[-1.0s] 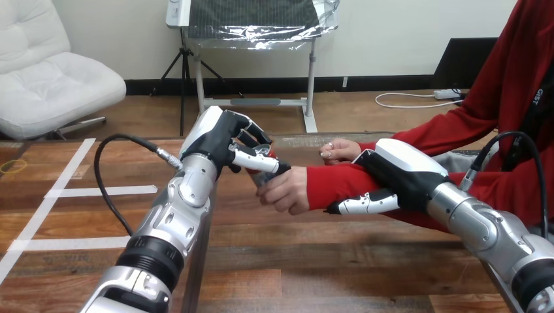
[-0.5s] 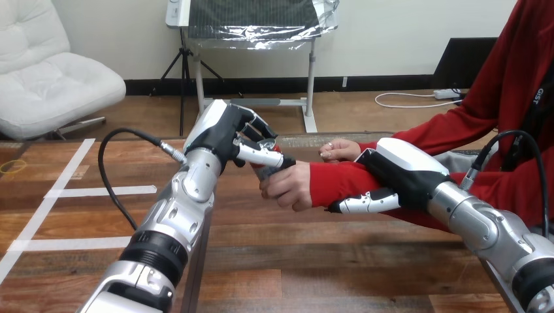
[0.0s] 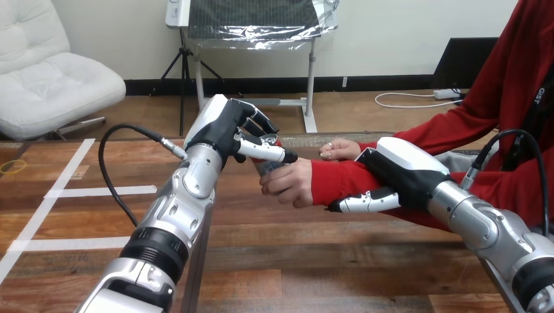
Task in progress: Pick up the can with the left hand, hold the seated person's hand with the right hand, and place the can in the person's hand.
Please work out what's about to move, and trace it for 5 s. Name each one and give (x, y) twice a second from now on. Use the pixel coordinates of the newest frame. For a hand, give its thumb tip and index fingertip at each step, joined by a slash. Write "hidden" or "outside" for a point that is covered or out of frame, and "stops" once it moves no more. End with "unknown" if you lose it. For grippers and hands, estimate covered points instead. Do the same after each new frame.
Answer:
red and white can: (268, 158) (269, 156) (269, 152) (269, 147) (268, 142) (266, 136) (265, 133) (262, 139) (259, 150) (261, 156) (276, 190)
left robot hand: (295, 157)/(278, 131) (296, 155)/(278, 129) (295, 149)/(277, 125) (294, 137)/(278, 113) (297, 120)/(276, 92) (297, 99)/(273, 78) (286, 87)/(263, 75) (270, 85)/(249, 78) (255, 87)/(237, 82) (247, 89)/(231, 83) (237, 100)/(222, 84)
right robot hand: (326, 208)/(349, 165) (326, 208)/(349, 165) (326, 206)/(348, 163) (325, 199)/(345, 158) (322, 191)/(341, 151) (319, 186)/(335, 146) (315, 186)/(328, 145) (313, 189)/(322, 146) (310, 191)/(314, 147) (303, 187)/(299, 144) (299, 183)/(294, 133)
human hand on the left: (279, 159)/(261, 182) (279, 157)/(260, 180) (281, 153)/(260, 176) (284, 144)/(260, 169) (284, 136)/(258, 160) (284, 131)/(256, 153) (283, 127)/(254, 151) (280, 133)/(253, 158) (277, 143)/(251, 170) (277, 147)/(253, 178) (294, 184)/(269, 210)

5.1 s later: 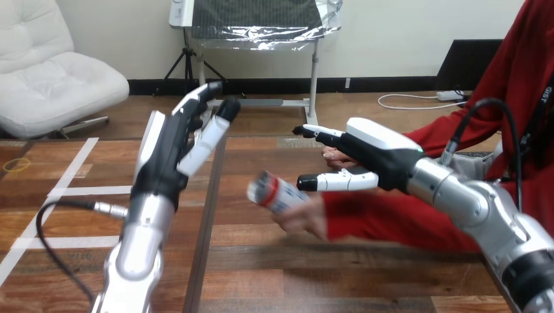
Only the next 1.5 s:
red and white can: (280, 196) (302, 201) (321, 205) (325, 204)
left robot hand: (235, 102)/(221, 85) (222, 126)/(216, 105) (207, 146)/(211, 121) (192, 147)/(201, 118)
right robot hand: (299, 182)/(293, 131) (310, 169)/(308, 115) (327, 155)/(321, 95) (359, 141)/(328, 64)
human hand on the left: (297, 191)/(272, 216) (318, 198)/(290, 220) (335, 204)/(305, 223) (340, 205)/(307, 220)

